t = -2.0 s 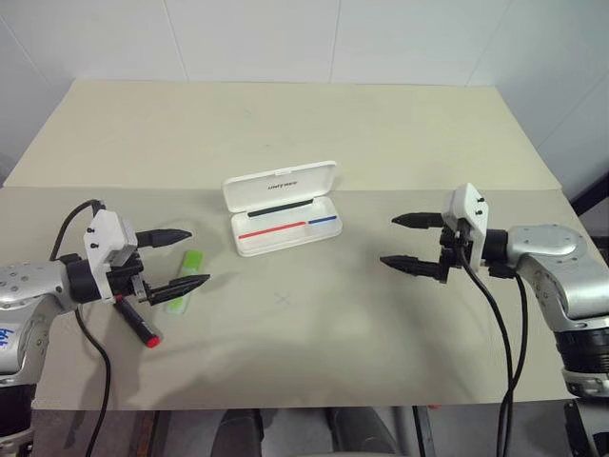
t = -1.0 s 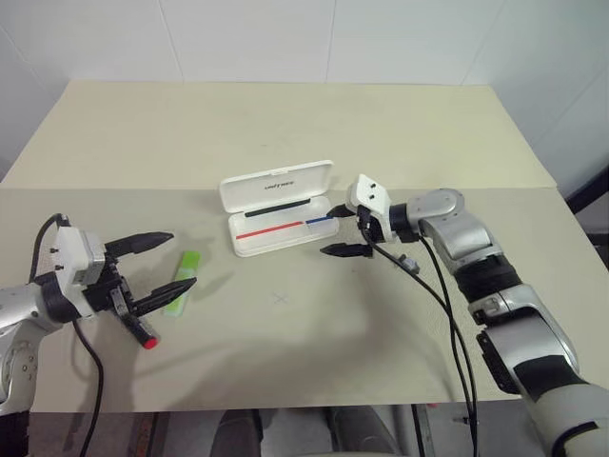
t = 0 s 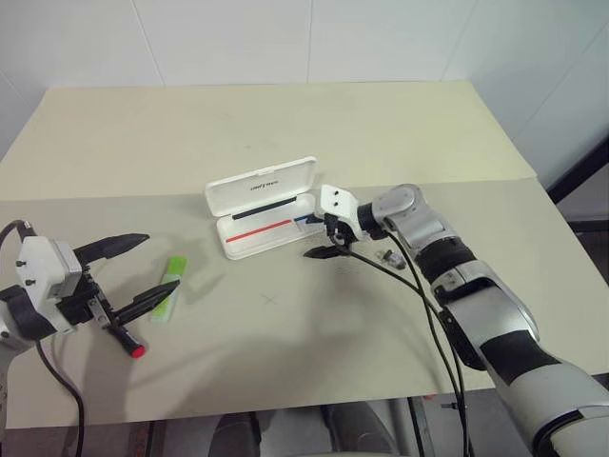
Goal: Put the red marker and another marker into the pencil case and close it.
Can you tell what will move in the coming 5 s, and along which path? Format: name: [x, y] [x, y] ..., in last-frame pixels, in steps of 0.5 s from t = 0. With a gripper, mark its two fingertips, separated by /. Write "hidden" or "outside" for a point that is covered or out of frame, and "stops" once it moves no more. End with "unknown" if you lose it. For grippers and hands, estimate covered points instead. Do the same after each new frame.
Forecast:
white pencil case: [265, 208] [292, 189] [278, 203] [284, 264] [299, 267] [311, 268] [314, 267] stops
black marker with red cap: [118, 329] [118, 329] [119, 328] [125, 323] [128, 321] [129, 319] [133, 317] [134, 315] stops
green highlighter: [169, 288] [169, 288] [170, 288] [177, 285] [179, 284] [181, 283] [185, 282] [186, 281] stops
small gray stationery item: [392, 259] [393, 259] [394, 259] [400, 262] [402, 263] [404, 263] [406, 264] stops
left gripper: [149, 236]/[181, 281] [152, 237]/[184, 283] [173, 227]/[200, 272] [175, 231]/[197, 280] [174, 233]/[195, 283] [179, 231]/[199, 281] [166, 236]/[193, 277] [130, 247]/[172, 265] [93, 257]/[151, 252] [118, 307]/[134, 297] [126, 308]/[142, 294]
right gripper: [304, 222]/[303, 255] [311, 229]/[309, 236] [308, 249]/[306, 256] [322, 307]/[321, 313] [329, 309]/[329, 316] [339, 305]/[341, 325] [345, 286]/[351, 328] [358, 257]/[362, 300] [371, 228]/[373, 272] [376, 228]/[382, 271] [375, 231]/[381, 276]

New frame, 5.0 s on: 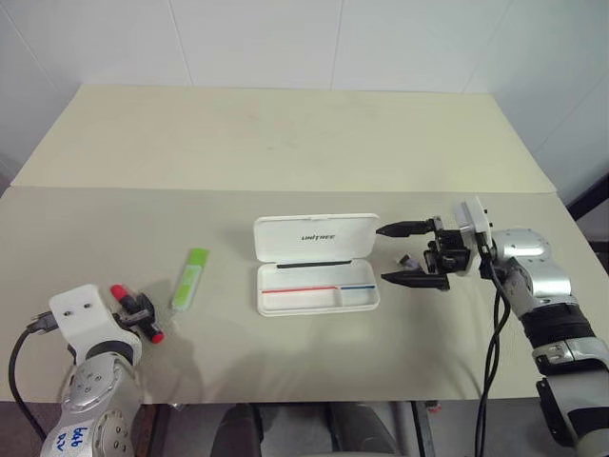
white pencil case: [317, 264] [318, 265] [322, 266] [324, 267] [327, 267] [331, 266] stops
black marker with red cap: [137, 313] [136, 305] [123, 254] [220, 223] [280, 242] [321, 260] [342, 266] [334, 277] stops
green highlighter: [190, 280] [190, 280] [193, 279] [195, 280] hidden hidden hidden hidden hidden [204, 273] [205, 273]
small gray stationery item: [409, 264] [410, 265] [414, 267] [417, 270] [420, 271] [423, 271] stops
left gripper: [126, 308]/[142, 294] [130, 295]/[143, 289] [121, 244]/[136, 243] [235, 210]/[243, 223] [297, 231]/[302, 245] [336, 252]/[340, 264] [356, 258]/[360, 270] [352, 247]/[363, 288] [357, 228]/[369, 277] [246, 197]/[284, 225] [187, 238]/[231, 247]
right gripper: [375, 231]/[381, 276] [385, 232]/[391, 278] [393, 237]/[399, 285] [403, 249]/[407, 300] [410, 257]/[411, 308] [416, 262]/[412, 312] [419, 262]/[412, 310] [420, 259]/[411, 307] [419, 250]/[411, 298] [413, 245]/[411, 292] [411, 244]/[411, 291]

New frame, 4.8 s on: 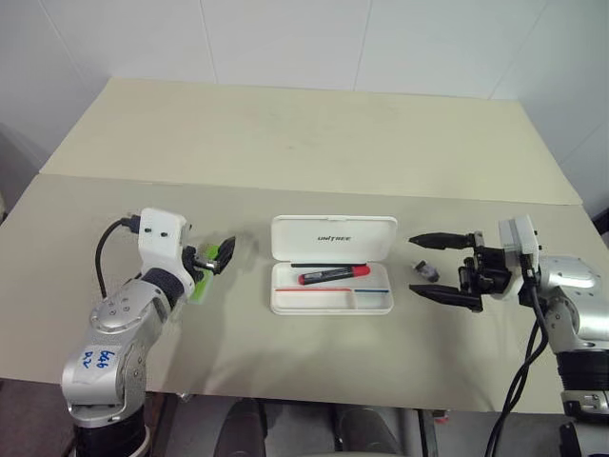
green highlighter: [206, 273] [205, 273] [201, 269] [225, 209] [293, 227] [322, 280] [318, 294] [317, 298] stops
left gripper: [188, 228]/[235, 236] [186, 255]/[226, 263] [189, 263]/[215, 268] [219, 204]/[235, 216] [288, 217]/[296, 239] [319, 267]/[324, 291] [318, 281]/[322, 304] [319, 286]/[323, 309] [323, 282]/[328, 316] [321, 261]/[327, 312] [284, 237]/[290, 292]
right gripper: [408, 240]/[408, 287] [414, 251]/[416, 298] [417, 255]/[418, 302] [420, 252]/[420, 300] [424, 256]/[421, 303] [428, 266]/[423, 311] [431, 269]/[424, 315] [431, 269]/[422, 314] [432, 264]/[422, 309] [427, 255]/[411, 291] [419, 256]/[404, 278]

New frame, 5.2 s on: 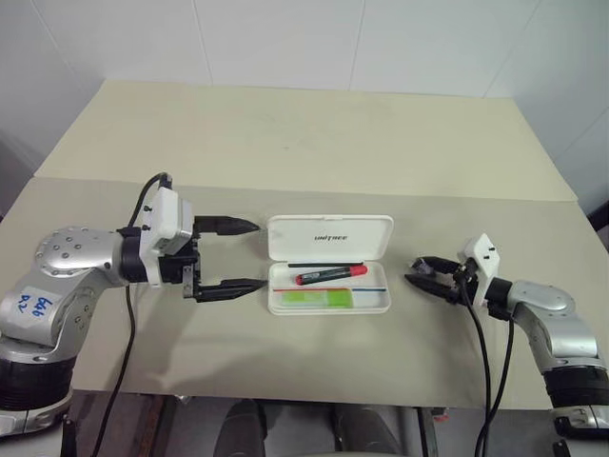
white pencil case: [329, 265] [326, 266] [326, 266] [326, 266] [324, 267] [324, 266] [324, 266] [326, 272] [327, 279] [328, 286] [327, 287]
small gray stationery item: [422, 268] [411, 272] [385, 282] [368, 296] [364, 299] [364, 299] [364, 299] [364, 299] [364, 298] [364, 298] hidden
left gripper: [261, 228]/[267, 282] [234, 219]/[244, 275] [221, 223]/[231, 280] [212, 228]/[223, 283] [212, 224]/[225, 278] [208, 193]/[226, 242] [227, 181]/[233, 201] [254, 208]/[256, 217] [281, 235]/[282, 242] [304, 266]/[305, 270] [302, 279]/[301, 284]
right gripper: [417, 259]/[404, 276] [406, 263]/[400, 272] [379, 274]/[374, 286] [363, 281]/[359, 304] [362, 269]/[361, 315] [404, 247]/[405, 294] [423, 240]/[419, 284] [425, 237]/[421, 283] stops

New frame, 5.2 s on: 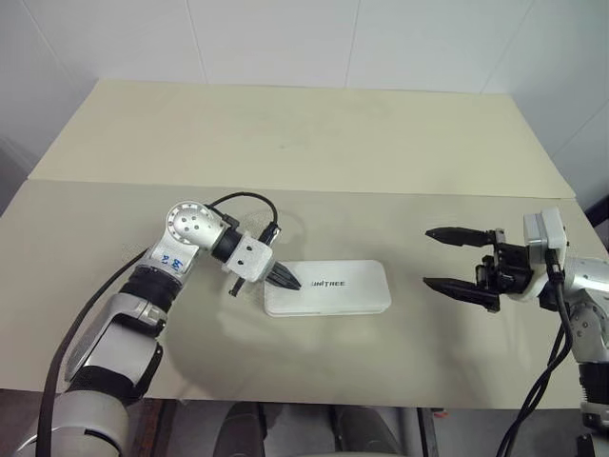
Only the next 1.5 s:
left gripper: [301, 285]/[299, 289] [289, 265]/[288, 286] [274, 240]/[274, 282] [259, 225]/[259, 278]
right gripper: [425, 233]/[422, 280] [421, 231]/[418, 276] [418, 228]/[415, 272] [418, 223]/[415, 266]

